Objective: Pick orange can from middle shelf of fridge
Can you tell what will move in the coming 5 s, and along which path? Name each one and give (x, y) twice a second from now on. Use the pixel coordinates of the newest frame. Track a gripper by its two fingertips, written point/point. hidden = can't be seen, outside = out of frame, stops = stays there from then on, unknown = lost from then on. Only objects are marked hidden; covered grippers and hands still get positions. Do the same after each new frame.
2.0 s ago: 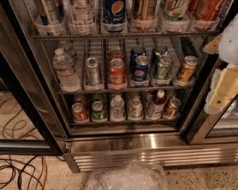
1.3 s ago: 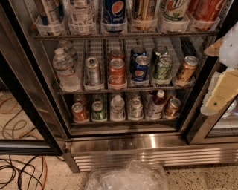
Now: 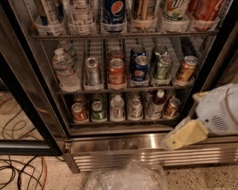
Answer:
robot gripper with yellow fingers: (165, 145)/(193, 96) (162, 148)/(192, 104) (157, 146)/(189, 104) (153, 141)/(191, 110) (149, 136)/(193, 115) (147, 132)/(195, 119) (148, 130)/(198, 117) (151, 116)/(201, 108) (153, 108)/(203, 103) (155, 102)/(200, 100) (159, 94)/(196, 94)

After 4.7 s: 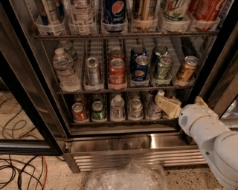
robot gripper with yellow fingers: (157, 98)/(198, 98) (160, 92)/(195, 92) (162, 89)/(195, 89) (164, 87)/(197, 88) (166, 86)/(198, 88) (171, 84)/(195, 86) (172, 83)/(194, 85) (173, 81)/(194, 84) (176, 79)/(197, 82) (178, 76)/(200, 80) (178, 72)/(199, 76)

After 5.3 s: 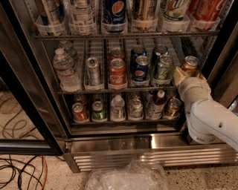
orange can: (187, 69) (187, 69) (187, 68) (187, 68) (188, 68) (189, 69) (190, 69) (190, 69) (193, 65) (197, 60) (200, 59)
robot gripper with yellow fingers: (177, 69)/(198, 73) (177, 69)/(197, 72) (177, 68)/(196, 71) (178, 67)/(197, 70) (178, 68)/(197, 71) (179, 69)/(198, 72) (179, 69)/(198, 72) (180, 68)/(200, 71) (182, 64)/(204, 67) (185, 59)/(209, 61) (187, 58)/(211, 60)

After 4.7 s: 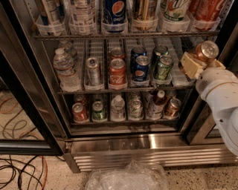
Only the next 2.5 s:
orange can: (199, 58) (201, 59) (204, 60) (202, 62) (192, 67) (186, 70)
robot gripper with yellow fingers: (186, 57)/(210, 59) (188, 59)/(212, 60) (190, 61)/(213, 60) (188, 63)/(211, 62) (179, 68)/(201, 66) (174, 71)/(194, 69)

